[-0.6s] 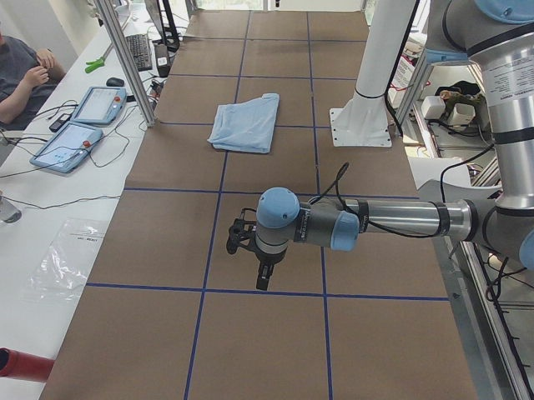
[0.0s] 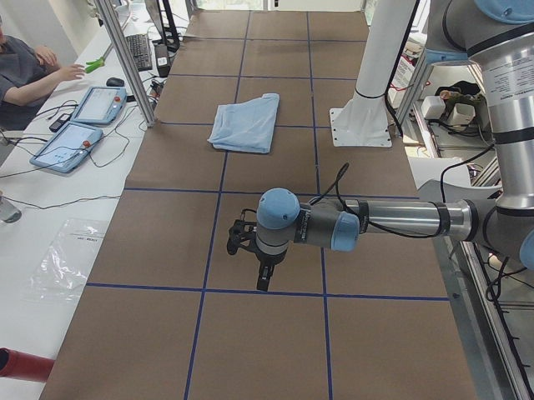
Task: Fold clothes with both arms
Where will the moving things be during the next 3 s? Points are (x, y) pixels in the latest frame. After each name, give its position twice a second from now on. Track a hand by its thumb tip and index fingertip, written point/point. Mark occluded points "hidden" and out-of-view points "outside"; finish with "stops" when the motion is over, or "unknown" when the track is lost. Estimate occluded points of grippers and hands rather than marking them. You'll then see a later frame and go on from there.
green-handled reacher stick: (111, 44) (109, 41) (106, 38) (98, 36) (82, 35) (66, 34) (55, 33)
hand in image (person's right) on the left: (80, 68)/(84, 67) (82, 62)/(86, 62) (84, 57)/(88, 58) (78, 56)/(81, 57) (61, 60)/(65, 61) (43, 63)/(49, 65) (32, 66)/(38, 68)

